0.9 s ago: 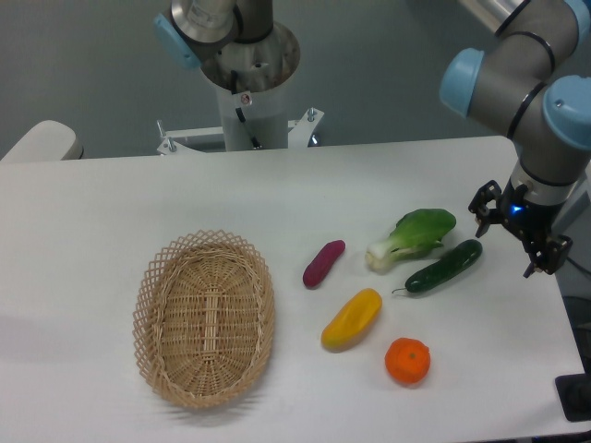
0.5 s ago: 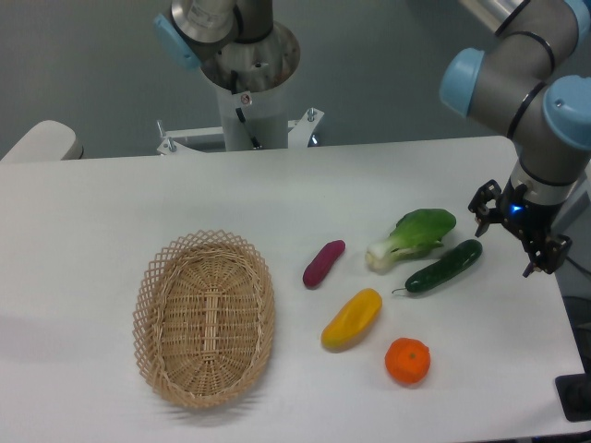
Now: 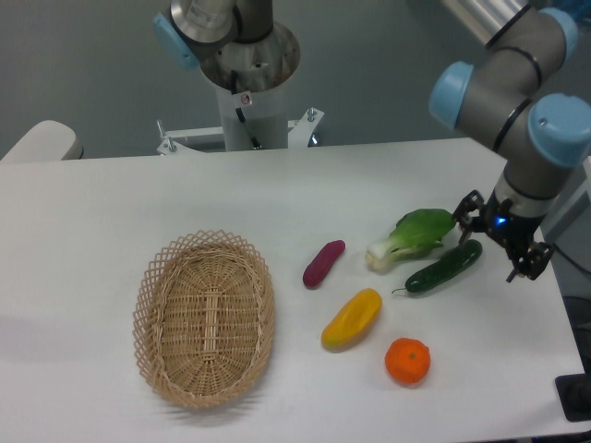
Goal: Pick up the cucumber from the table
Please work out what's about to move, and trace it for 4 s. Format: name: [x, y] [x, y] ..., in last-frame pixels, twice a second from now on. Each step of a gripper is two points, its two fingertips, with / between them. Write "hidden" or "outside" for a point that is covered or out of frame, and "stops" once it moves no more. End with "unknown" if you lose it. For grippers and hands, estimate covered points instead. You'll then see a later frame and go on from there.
dark green cucumber: [444, 267] [444, 267] [444, 267] [445, 269] [447, 274] [449, 279] [455, 280] [427, 292] [362, 306]
gripper: [510, 275]/[466, 240] [502, 281]/[460, 248] [490, 286]/[450, 255] [476, 290]/[438, 259] [472, 292]/[434, 261] [457, 283]/[449, 276] [465, 282]/[457, 276] [442, 291]/[434, 284] [367, 306]/[357, 299]

